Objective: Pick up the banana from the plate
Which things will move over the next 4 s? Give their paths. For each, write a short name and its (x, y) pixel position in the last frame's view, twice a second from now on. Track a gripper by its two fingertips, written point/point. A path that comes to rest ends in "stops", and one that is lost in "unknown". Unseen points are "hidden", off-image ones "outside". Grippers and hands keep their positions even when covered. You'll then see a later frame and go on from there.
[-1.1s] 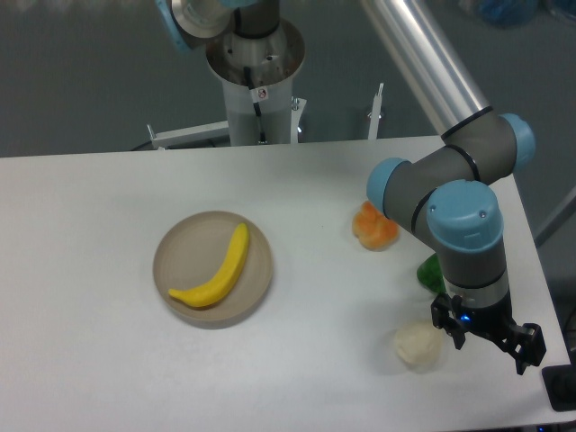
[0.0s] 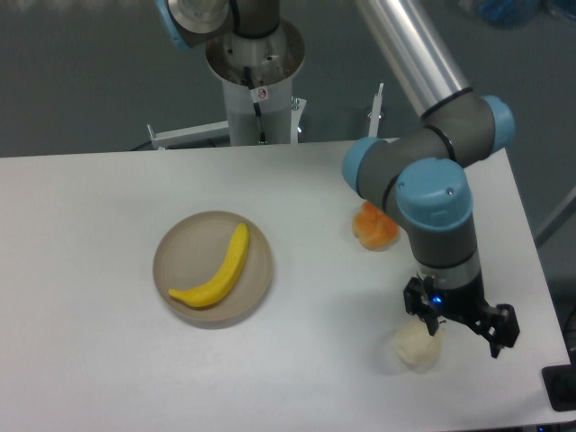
yellow banana: (220, 273) (220, 273) (220, 273) (220, 273) (220, 273) (219, 273) (221, 272) (258, 274) (348, 267)
gripper: (497, 358)/(439, 337) (441, 289)/(388, 272) (355, 255)/(306, 241) (290, 265)/(245, 251) (259, 265)/(218, 250) (249, 274)/(209, 257) (238, 274)/(221, 267) (262, 277)/(246, 271) (379, 266)/(361, 259)

